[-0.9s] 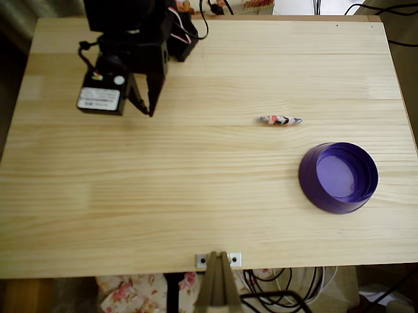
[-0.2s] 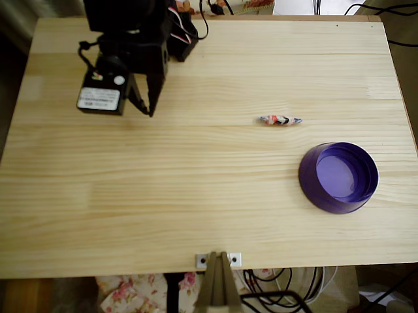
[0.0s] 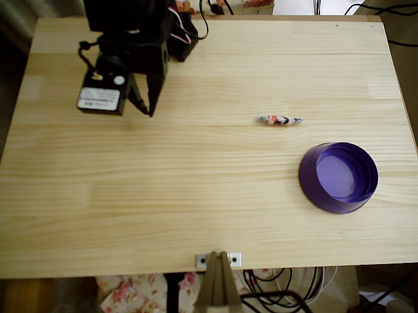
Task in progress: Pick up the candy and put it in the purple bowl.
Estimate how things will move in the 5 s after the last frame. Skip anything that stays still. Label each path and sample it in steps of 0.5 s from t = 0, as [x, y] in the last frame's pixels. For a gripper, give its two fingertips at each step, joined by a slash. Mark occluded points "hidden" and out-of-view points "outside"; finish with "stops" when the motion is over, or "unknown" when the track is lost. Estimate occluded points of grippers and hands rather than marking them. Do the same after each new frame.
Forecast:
gripper: [150, 115]/[150, 115] [150, 115]/[150, 115] [149, 115]/[149, 115] [149, 115]/[149, 115] [149, 115]/[149, 115] [148, 115]/[148, 115] [153, 114]/[153, 114] [211, 100]/[211, 100] [260, 81]/[260, 81] [281, 76]/[281, 77] [278, 105]/[276, 119]

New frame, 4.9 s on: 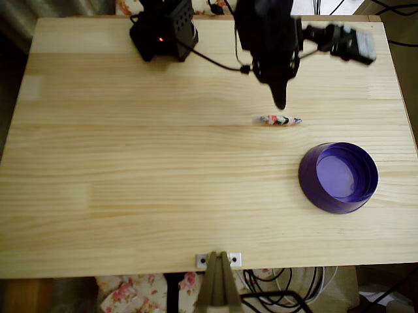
wrapped candy: [280, 120] [280, 120] [281, 117] [283, 115] [298, 119] [330, 142] [342, 171] [339, 177] [344, 173] hidden [343, 173]
gripper: [282, 98]/[281, 110] [276, 113]/[273, 128] [279, 111]/[276, 124] [281, 114]/[279, 119] [281, 112]/[279, 118] [330, 142]/[327, 149] [341, 168]/[337, 175] [350, 167]/[347, 174] [351, 166]/[345, 175] [310, 189]/[310, 189] [175, 174]/[175, 174]

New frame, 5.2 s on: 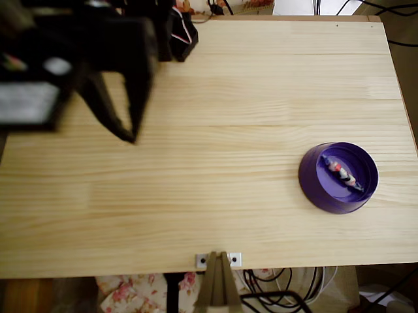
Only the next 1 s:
gripper: [130, 143]/[130, 143] [127, 114]/[127, 114] [136, 115]/[136, 115]

